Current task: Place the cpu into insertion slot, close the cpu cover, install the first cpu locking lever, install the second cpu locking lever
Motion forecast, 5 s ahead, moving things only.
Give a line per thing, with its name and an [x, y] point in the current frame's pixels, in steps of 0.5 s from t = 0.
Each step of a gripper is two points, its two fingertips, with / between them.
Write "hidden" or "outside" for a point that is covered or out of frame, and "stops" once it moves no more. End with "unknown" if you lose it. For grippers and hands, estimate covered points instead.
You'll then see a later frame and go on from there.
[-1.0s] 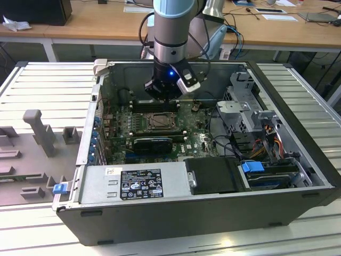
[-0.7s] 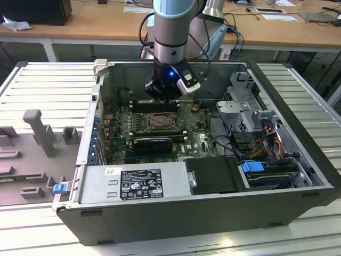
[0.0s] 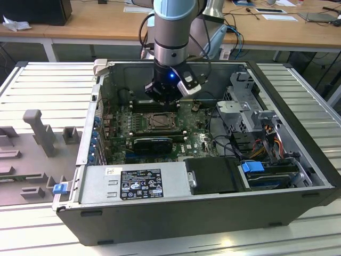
gripper: [166, 110]/[166, 110] [166, 108]/[166, 108] [166, 109]/[166, 109] [167, 113]/[167, 113] [167, 111]/[167, 111] [168, 114]/[167, 114] [168, 117]/[168, 117] [169, 122]/[168, 122] [167, 123]/[167, 123] [157, 124]/[157, 124] [156, 127]/[156, 127]

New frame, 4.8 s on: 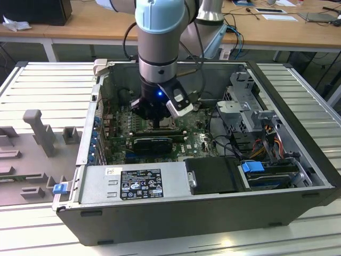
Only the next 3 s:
gripper: [156, 127]/[156, 127] [154, 127]/[154, 127] [150, 128]/[150, 128] [149, 131]/[149, 131] [146, 130]/[146, 130] stops

